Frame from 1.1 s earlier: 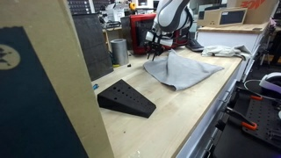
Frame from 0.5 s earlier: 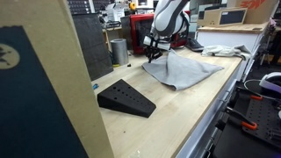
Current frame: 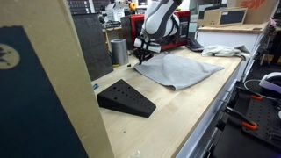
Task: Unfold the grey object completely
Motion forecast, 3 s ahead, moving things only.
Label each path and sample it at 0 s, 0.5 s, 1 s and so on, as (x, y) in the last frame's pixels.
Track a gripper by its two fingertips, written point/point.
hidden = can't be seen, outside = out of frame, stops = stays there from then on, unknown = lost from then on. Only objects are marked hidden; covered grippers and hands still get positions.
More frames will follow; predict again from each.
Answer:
gripper: (141, 64)/(141, 64) (136, 57)/(132, 56) (160, 46)/(147, 43) (187, 50)/(172, 51) (192, 42)/(182, 46) (188, 33)/(180, 37) (193, 26)/(184, 29)

